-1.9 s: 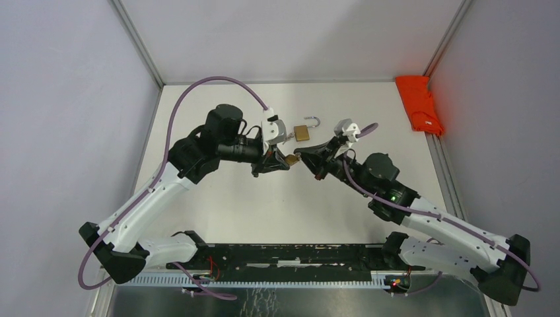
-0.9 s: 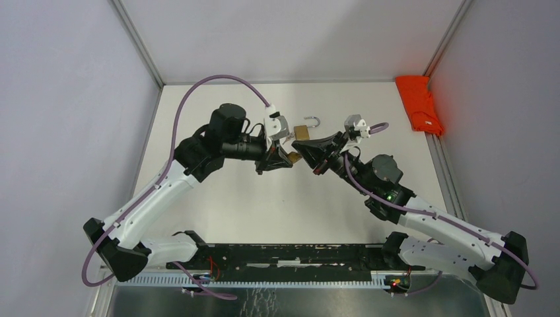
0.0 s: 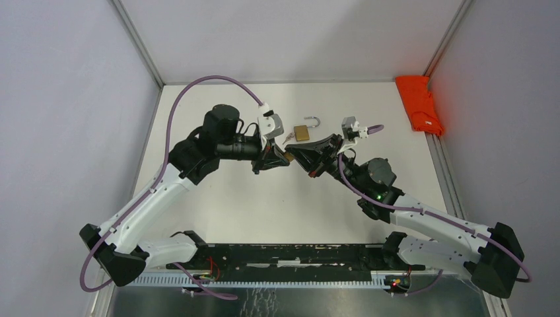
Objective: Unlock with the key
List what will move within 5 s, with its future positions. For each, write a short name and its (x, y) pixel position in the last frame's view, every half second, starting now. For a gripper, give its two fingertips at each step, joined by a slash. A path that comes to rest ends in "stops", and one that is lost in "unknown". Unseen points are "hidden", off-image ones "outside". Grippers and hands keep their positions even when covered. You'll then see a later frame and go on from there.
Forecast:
small brass padlock: (286, 158) (281, 157) (287, 146) (286, 149) (291, 166) (284, 177) (282, 181) (281, 183) (280, 183) (278, 184) (275, 185)
small silver keys: hidden hidden (292, 137) (293, 141) (302, 162) (294, 173) (293, 179) (292, 181) (292, 179) (290, 180) (286, 182)
robot's left gripper: (289, 161)/(290, 161) (287, 159)/(287, 159) (288, 151)/(288, 151) (288, 153)/(288, 153) (290, 171)/(290, 171) (283, 181)/(283, 181) (280, 187)/(280, 188) stops
robot's right gripper: (285, 147)/(285, 147) (278, 147)/(279, 145) (286, 149)/(296, 134) (298, 135)/(310, 126) (310, 136)/(315, 129) (299, 184)/(300, 176) (291, 180)/(291, 170) (290, 179)/(290, 173) (290, 175)/(290, 170) (289, 174)/(289, 174) (285, 178)/(285, 178)

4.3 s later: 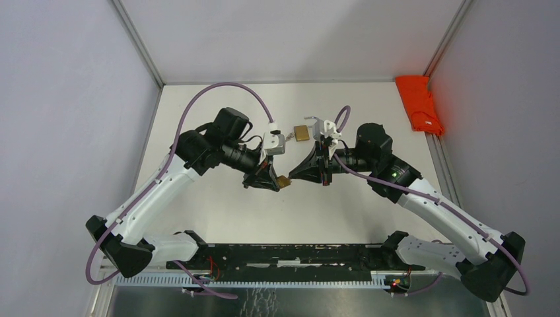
small brass padlock: (280, 183) (277, 184) (274, 185) (270, 183) (269, 174) hidden hidden hidden (311, 176) (313, 173) (313, 179)
small silver keys: (291, 179) (288, 181) (284, 183) (281, 181) (279, 173) hidden hidden hidden hidden hidden hidden
robot's left gripper: (280, 188)/(280, 188) (279, 187)/(279, 188) (273, 191)/(273, 191) (271, 187)/(271, 187) (269, 175)/(269, 175) (268, 165)/(268, 165) (284, 182)/(284, 183) (299, 189)/(299, 189) (308, 177)/(309, 177) (311, 173)/(311, 173) (311, 152)/(311, 152)
robot's right gripper: (290, 173)/(290, 173) (288, 176)/(288, 176) (281, 180)/(281, 180) (279, 179)/(279, 179) (278, 167)/(278, 167) (277, 158)/(277, 158) (294, 177)/(294, 177) (306, 182)/(306, 182) (314, 169)/(314, 169) (318, 165)/(318, 165) (322, 191)/(322, 191)

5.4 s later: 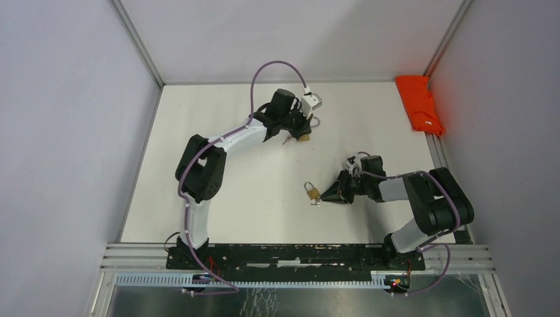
small brass padlock: (312, 191) (312, 191) (312, 192) (312, 193) (312, 194) (312, 195) (310, 193) (308, 185) (307, 179) (311, 168) hidden
small silver keys: (316, 203) (316, 203) (317, 202) (318, 202) (319, 201) (319, 201) (315, 203) (317, 195) (316, 186) (318, 173) hidden
robot's left gripper: (311, 132)/(311, 132) (288, 108)/(288, 108) (274, 105)/(274, 105) (269, 104)/(269, 104) (269, 104)/(269, 104) (268, 104)/(268, 104) stops
robot's right gripper: (321, 197)/(322, 198) (320, 167)/(322, 167) (315, 186)/(317, 185) (314, 186)/(316, 185) (308, 184)/(311, 182) (308, 190)/(310, 187) (308, 189)/(308, 189) (305, 177)/(305, 177) (305, 172)/(305, 172) (310, 161)/(310, 161) (309, 181)/(309, 181)

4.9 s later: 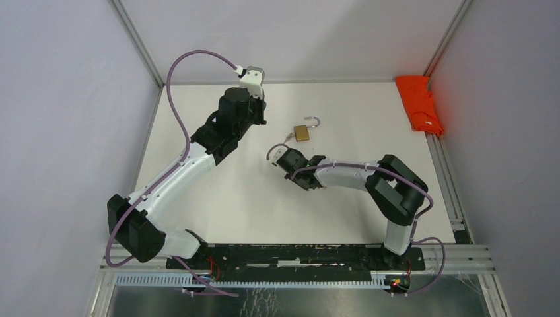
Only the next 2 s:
robot's right gripper: (310, 178)/(310, 178) (299, 189)/(299, 189) (296, 186)/(300, 182) (321, 136)/(329, 133) (330, 134)/(336, 131)

